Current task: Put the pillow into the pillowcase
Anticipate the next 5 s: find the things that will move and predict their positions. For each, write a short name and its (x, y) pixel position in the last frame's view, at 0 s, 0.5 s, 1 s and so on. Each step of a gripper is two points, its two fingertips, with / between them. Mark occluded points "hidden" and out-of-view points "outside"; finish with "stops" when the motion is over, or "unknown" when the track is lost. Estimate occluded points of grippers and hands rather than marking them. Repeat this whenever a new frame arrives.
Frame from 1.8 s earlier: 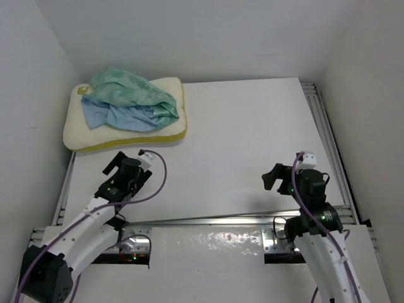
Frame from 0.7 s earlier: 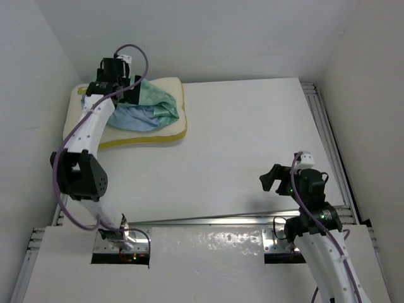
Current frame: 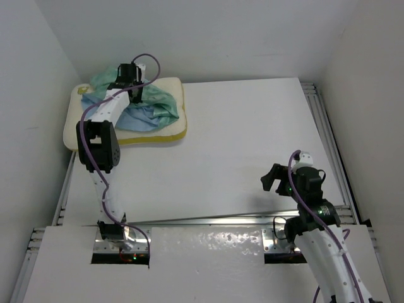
blue and green pillowcase: (129, 104) (162, 101) (223, 131) (250, 148) (247, 149) (228, 150) (230, 153) (234, 154) (234, 154) (227, 144) (216, 129)
robot's left gripper: (134, 99)/(135, 99) (192, 69)/(193, 70) (238, 72)/(239, 74) (239, 89)/(241, 90) (235, 91)/(237, 92) (221, 74)/(222, 75) (238, 88)/(255, 106) (175, 74)/(200, 92) (122, 129)/(147, 136) (112, 126)/(138, 131) (113, 124)/(139, 129)
robot's right gripper: (262, 178)/(283, 181) (269, 150)/(291, 152) (259, 125)/(278, 124) (234, 133)/(253, 132) (243, 124)/(244, 124) (216, 124)/(217, 124) (266, 148)/(275, 153) (265, 140)/(269, 140) (203, 164)/(218, 147) (206, 150)/(206, 149) (229, 64)/(229, 64)

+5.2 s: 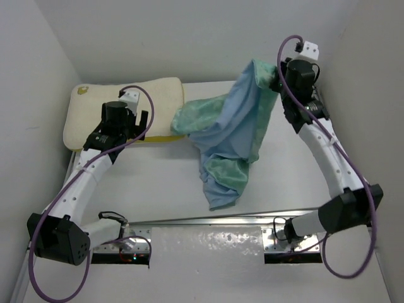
blue and green pillowcase: (229, 133) (234, 146) (235, 148) (235, 148) (236, 149) (237, 151) (238, 153) (238, 154) (239, 156) (238, 147) (235, 112)
robot's left gripper: (113, 123)/(139, 128) (118, 121)/(143, 127) (122, 124)/(146, 130) (121, 125)/(145, 131) (122, 126)/(146, 132) (120, 126)/(144, 132) (121, 126)/(145, 132) (123, 126)/(146, 133) (119, 131)/(143, 137) stops
robot's right gripper: (277, 73)/(278, 74) (264, 119)/(277, 120) (210, 168)/(227, 159) (230, 158)/(230, 157) (207, 168)/(223, 158) (215, 165)/(215, 165) (269, 169)/(269, 169) (260, 176)/(281, 178) (210, 164)/(225, 150) (217, 145)/(217, 144) (250, 99)/(251, 99)

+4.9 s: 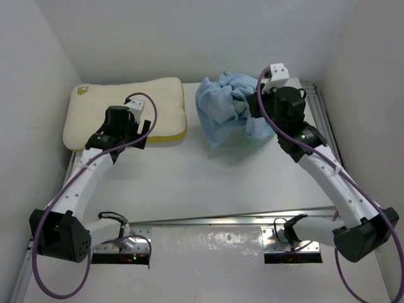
blue and green pillowcase: (234, 107) (239, 141) (241, 143) (242, 144) (239, 147) (238, 148) (237, 148) (236, 150) (234, 150) (231, 149) (229, 147)
robot's left gripper: (117, 131)/(141, 138) (164, 112)/(181, 126) (211, 135)/(222, 147) (210, 146)/(211, 147) (187, 146)/(191, 152) (223, 118)/(228, 137) (237, 123)/(242, 136) (241, 121)/(242, 122) (234, 116)/(234, 117) (228, 114)/(229, 115) (222, 107)/(223, 109)
robot's right gripper: (249, 96)/(250, 96) (236, 120)/(236, 120) (235, 127)/(235, 128) (258, 131)/(258, 131) (275, 137)/(276, 137) (255, 137)/(256, 137) (252, 133)/(253, 133) (263, 139)/(265, 140) (251, 145)/(272, 140) (234, 139)/(254, 131) (249, 126)/(250, 126)

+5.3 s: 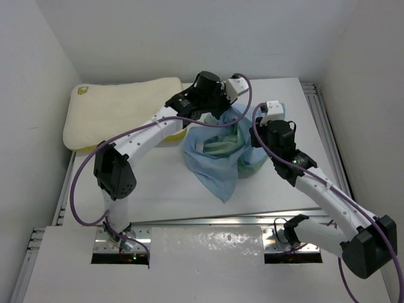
cream pillow with yellow edge: (125, 114) (125, 114) (125, 114) (125, 114) (126, 114) (138, 119) (151, 137) (161, 151) (164, 142) (171, 139) (176, 138)
blue and green pillowcase: (228, 146) (233, 146) (233, 146) (233, 146) (233, 146) (233, 146) (234, 146) (236, 144) (240, 143) (246, 140) (249, 138)
robot's left gripper: (226, 103)/(228, 106) (181, 84)/(198, 94) (131, 116)/(142, 137) (139, 119)/(144, 140) (144, 132)/(144, 134) (139, 119)/(140, 121) (140, 154)/(140, 156) (150, 158)/(150, 161) (171, 156)/(172, 158) (183, 155)/(184, 157) (187, 154)/(187, 156)
robot's right gripper: (251, 128)/(252, 128) (248, 134)/(248, 134) (240, 130)/(241, 130) (239, 130)/(239, 130) (240, 131)/(240, 131) (241, 130)/(241, 130) (237, 116)/(238, 116) (232, 124)/(233, 124) (228, 133)/(228, 133) (237, 136)/(244, 135) (243, 157)/(247, 157)

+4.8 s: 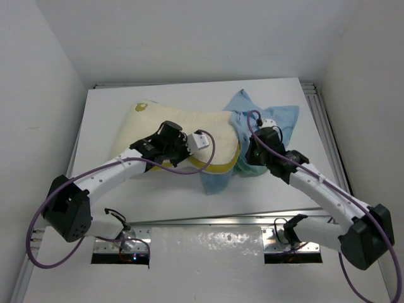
cream pillow with yellow edge: (176, 138) (176, 138) (176, 138) (188, 137) (200, 135) (211, 135) (211, 136) (211, 136) (203, 143) (191, 157) (194, 156)
blue and green pillowcase: (249, 138) (249, 138) (249, 138) (261, 147) (274, 156) (285, 164) (285, 165) (285, 165) (285, 165) (280, 154) (273, 159)
robot's left gripper: (186, 154)/(187, 156) (187, 153)/(188, 155) (187, 153)/(188, 155) (194, 154)/(195, 156) (204, 145)/(205, 147) (199, 145)/(205, 167) (187, 112)/(198, 129) (157, 110)/(174, 117) (163, 136)/(166, 138) (144, 174)/(147, 189) (179, 123)/(185, 142)
robot's right gripper: (246, 155)/(249, 155) (234, 155)/(240, 155) (232, 155)/(233, 155) (239, 161)/(239, 161) (237, 179)/(237, 179) (227, 190)/(241, 181) (242, 156)/(262, 157) (252, 151)/(269, 158) (250, 156)/(251, 156) (230, 150)/(231, 150) (227, 161)/(227, 161)

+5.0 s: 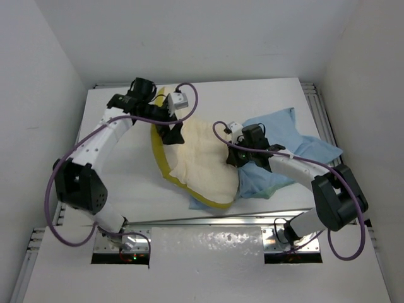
cream pillow with yellow edge: (194, 156) (181, 153) (177, 153) (172, 160) (172, 165) (173, 171) (174, 173) (174, 174) (174, 176) (179, 178) (185, 181)
blue and green pillowcase: (273, 159) (273, 159) (273, 159) (274, 160) (275, 160) (276, 161) (275, 162) (274, 163) (273, 164) (275, 165) (278, 165)
robot's left gripper: (180, 123)/(185, 142) (180, 121)/(181, 142) (151, 97)/(169, 108) (147, 119)/(150, 120) (118, 149)/(136, 161) (150, 113)/(161, 134) (194, 130)/(199, 146) (199, 146)/(199, 147) (199, 148)/(199, 149) (199, 148)/(199, 150) (204, 152)/(204, 153)
robot's right gripper: (227, 161)/(227, 161) (225, 163)/(225, 163) (224, 164)/(225, 164) (224, 164)/(224, 164) (225, 165)/(226, 165) (225, 166)/(225, 165) (222, 168)/(232, 161) (232, 133)/(239, 132) (231, 141)/(240, 139) (234, 146)/(235, 146) (238, 134)/(238, 134)

